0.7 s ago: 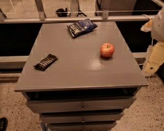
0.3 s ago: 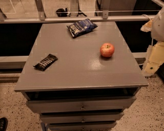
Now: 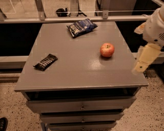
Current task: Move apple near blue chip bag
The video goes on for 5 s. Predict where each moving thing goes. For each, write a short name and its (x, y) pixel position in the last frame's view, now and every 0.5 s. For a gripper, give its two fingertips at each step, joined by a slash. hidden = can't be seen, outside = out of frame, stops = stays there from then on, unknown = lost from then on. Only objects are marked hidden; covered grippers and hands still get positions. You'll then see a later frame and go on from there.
red apple: (107, 50) (107, 50) (107, 50) (107, 50) (107, 50) (108, 49) (112, 45) (116, 40) (113, 39) (109, 35) (103, 30)
robot gripper: (134, 72)/(135, 31) (118, 68)/(124, 36) (108, 64)/(118, 37) (102, 62)/(114, 37) (100, 60)/(113, 38) (102, 55)/(109, 42) (107, 49)/(112, 39) (111, 45)/(116, 35) (108, 43)/(114, 33) (104, 40)/(109, 30) (98, 34)/(104, 25)

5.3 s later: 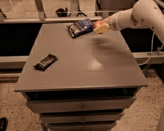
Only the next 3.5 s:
red apple: (100, 27) (96, 29) (93, 31) (93, 30) stops
robot gripper: (95, 31)/(101, 22) (92, 32)/(97, 24) (88, 33)/(94, 26) (89, 33)/(94, 25) (90, 32)/(95, 25) (93, 33)/(102, 24) (96, 34)/(108, 23) (98, 35)/(113, 23)

